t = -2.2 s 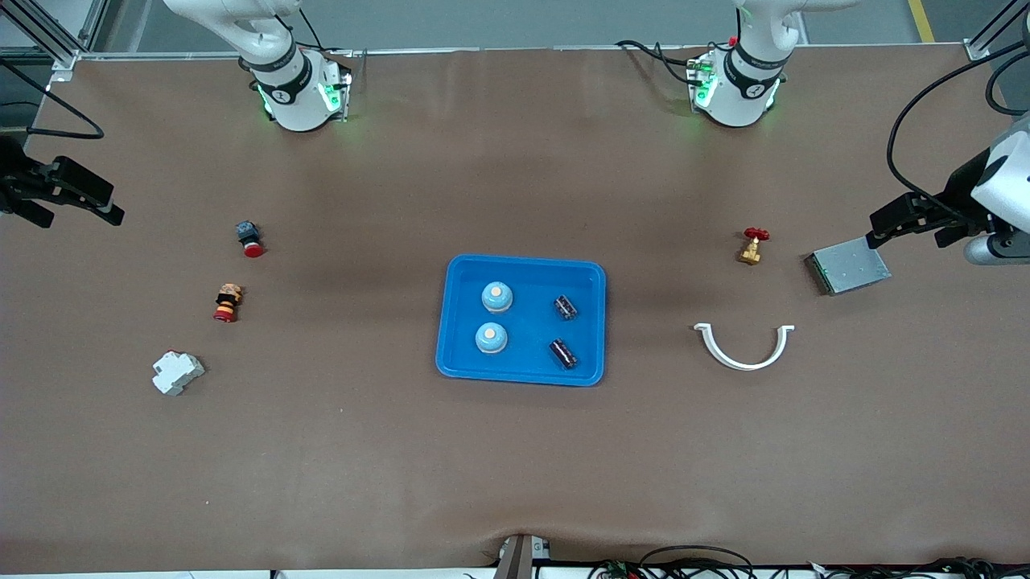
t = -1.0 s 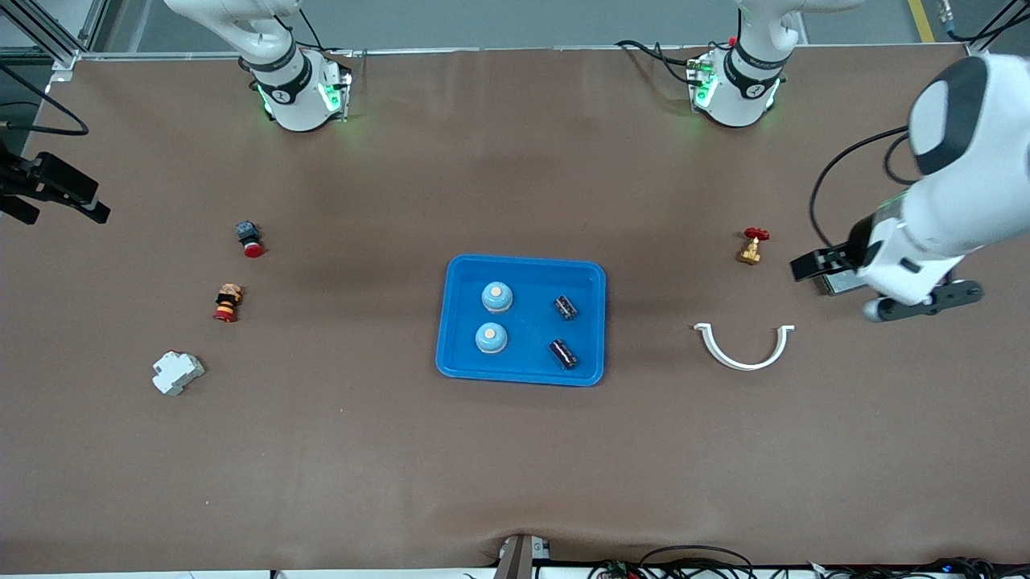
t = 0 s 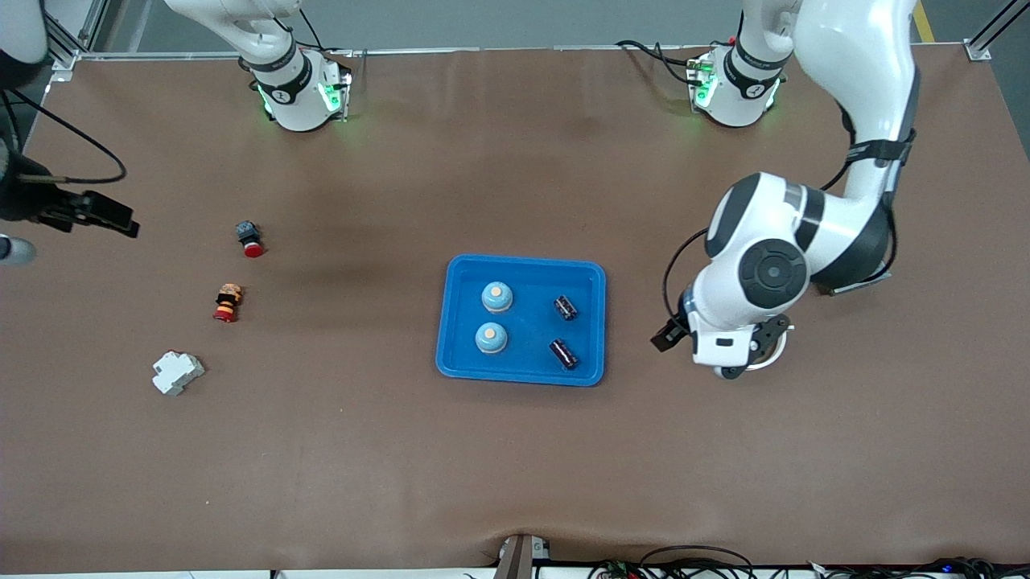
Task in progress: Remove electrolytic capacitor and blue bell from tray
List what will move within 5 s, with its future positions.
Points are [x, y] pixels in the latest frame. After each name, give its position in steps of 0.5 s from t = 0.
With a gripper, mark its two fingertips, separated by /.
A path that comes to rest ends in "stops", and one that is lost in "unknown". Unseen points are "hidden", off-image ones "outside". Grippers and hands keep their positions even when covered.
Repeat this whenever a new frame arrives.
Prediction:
robot's left gripper: [662, 337]/[698, 303] [607, 354]/[635, 316] [572, 366]/[599, 331] [564, 378]/[589, 345] [557, 380]/[582, 348] [557, 376]/[582, 345] [551, 370]/[577, 340] [550, 367]/[575, 338] [557, 362]/[567, 350] [559, 367]/[567, 355] [574, 356]/[584, 343]
robot's right gripper: [79, 229]/[139, 234] [203, 262]/[249, 274] [317, 272]/[356, 293] [388, 280]/[421, 307] [441, 282]/[469, 311] [469, 276]/[496, 306] [476, 269]/[503, 299] [477, 275]/[503, 304] [479, 280]/[505, 309] [487, 285]/[504, 305] [490, 290]/[507, 312]

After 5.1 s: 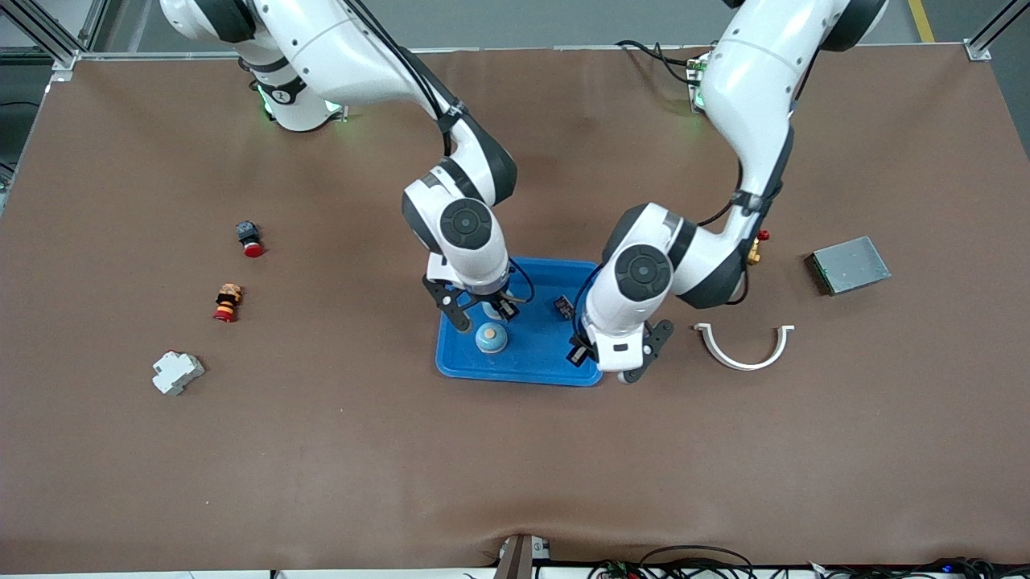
blue bell: [497, 302] [451, 291] [403, 273] [351, 263] [301, 280] [272, 303] [244, 326] [244, 336] stops
dark cylindrical electrolytic capacitor: [581, 349] [659, 333] [721, 323] [759, 316] [768, 316] [754, 319] [741, 322] stops
robot's left gripper: [579, 354]/[588, 342] [657, 338]/[669, 326] [729, 324]/[742, 314] [751, 323]/[764, 313] [763, 321]/[776, 312] [746, 323]/[758, 315] [733, 328]/[745, 320] [731, 329]/[746, 319] [726, 329]/[760, 307] [711, 321]/[750, 293] [616, 316]/[650, 283]
robot's right gripper: [487, 291]/[505, 313] [436, 283]/[457, 305] [383, 258]/[405, 276] [338, 253]/[360, 268] [273, 275]/[296, 285] [242, 296]/[266, 304] [226, 321]/[250, 331] [227, 336]/[251, 345] [226, 338]/[250, 348] [224, 329]/[260, 343] [216, 315]/[255, 333]

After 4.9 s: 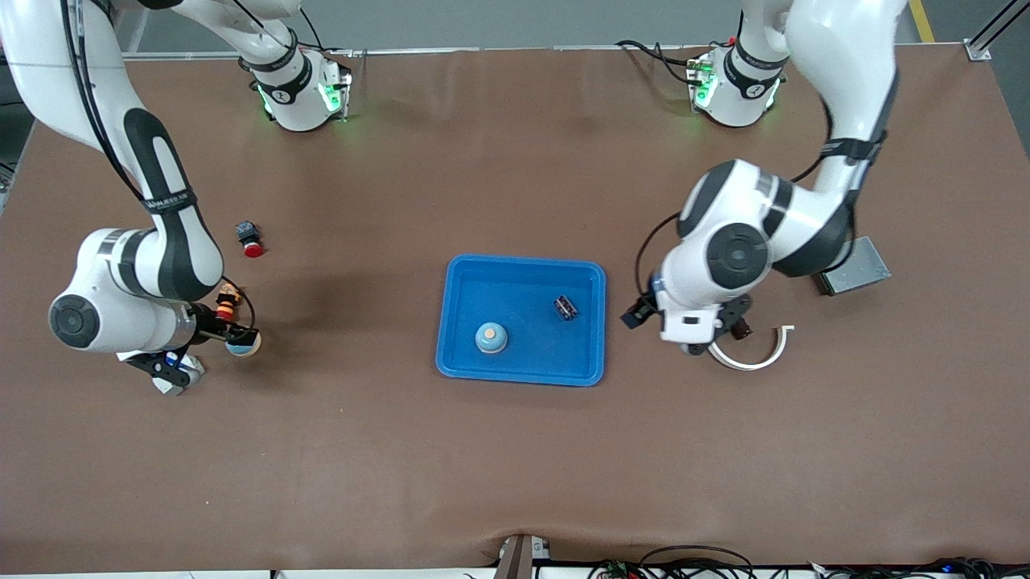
blue bell: [491, 338] [491, 338] [491, 338] [491, 338] [491, 338] [491, 338] [491, 338] [491, 338] [481, 341] [449, 344] [411, 342]
dark cylindrical electrolytic capacitor: [565, 307] [565, 307] [565, 307] hidden hidden hidden hidden hidden hidden [634, 352] [704, 371]
robot's left gripper: [632, 314]/[667, 281] [568, 330]/[597, 295] [556, 340]/[579, 305] [557, 342]/[579, 307] [548, 333]/[571, 299] [550, 326]/[572, 293] [551, 325]/[571, 295] [556, 316]/[564, 304] [559, 319]/[567, 307] [604, 341]/[612, 328] [711, 381]/[719, 366]
robot's right gripper: [215, 317]/[253, 333] [307, 310]/[338, 339] [420, 302]/[443, 338] [457, 310]/[477, 346] [470, 314]/[489, 351] [479, 316]/[496, 352] [482, 317]/[499, 351] [486, 325]/[498, 350] [476, 324]/[489, 351] [442, 332]/[456, 359] [405, 331]/[421, 356]

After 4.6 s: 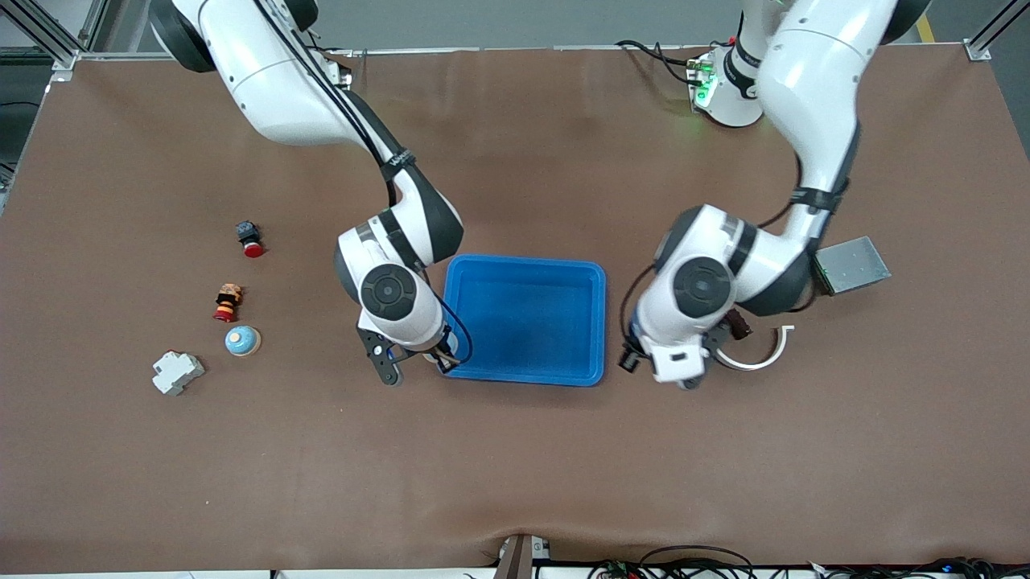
blue bell: [441, 344] [400, 342] [361, 339] [329, 337] [303, 336] [284, 339] [282, 343] [287, 343] stops
dark cylindrical electrolytic capacitor: [634, 352] [729, 377] [765, 391] [760, 396] [757, 400] stops
robot's left gripper: [627, 352]/[636, 338] [741, 386]/[748, 372] [754, 389]/[763, 376] [757, 398]/[766, 386] [752, 406]/[760, 394] [750, 406]/[759, 393] [745, 416]/[767, 383] [776, 404]/[808, 377] [856, 359]/[903, 342] [938, 288]/[998, 277] [943, 225]/[1008, 216]
robot's right gripper: [434, 332]/[449, 358] [393, 332]/[410, 356] [349, 330]/[368, 351] [315, 330]/[336, 348] [285, 330]/[308, 344] [270, 333]/[294, 346] [271, 335]/[294, 348] [275, 335]/[298, 347] [285, 329]/[317, 346] [280, 319]/[317, 337] [301, 299]/[340, 323]

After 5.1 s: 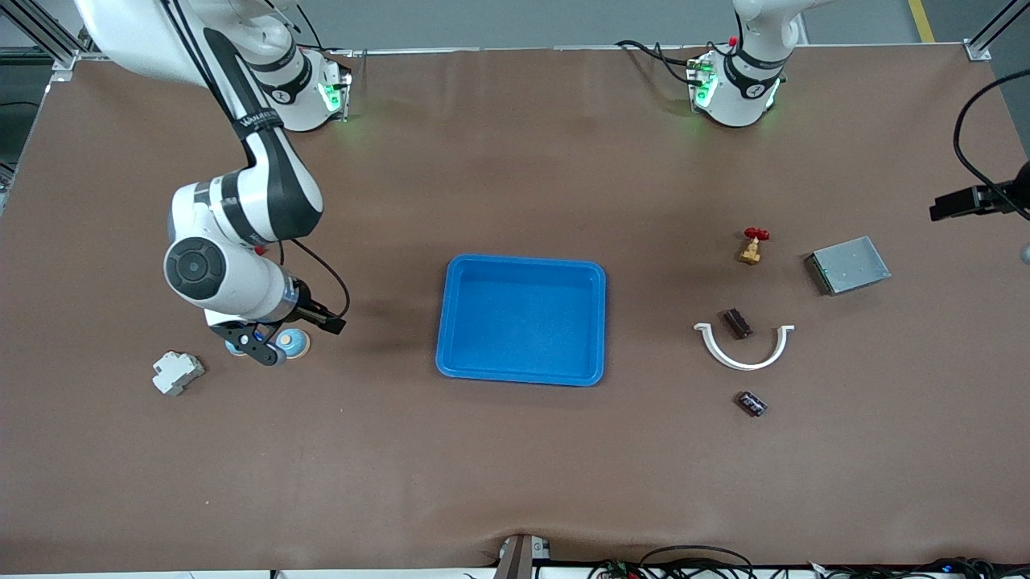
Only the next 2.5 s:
robot's left gripper: [933, 214]/[998, 206] [906, 196]/[969, 188] [871, 211]/[936, 208] [882, 215]/[948, 210] [885, 214]/[951, 210] [890, 214]/[957, 209]
robot's right gripper: [297, 298]/[336, 322] [214, 286]/[258, 304] [120, 272]/[171, 278] [74, 243]/[133, 243] [47, 216]/[113, 214] [25, 177]/[97, 174]

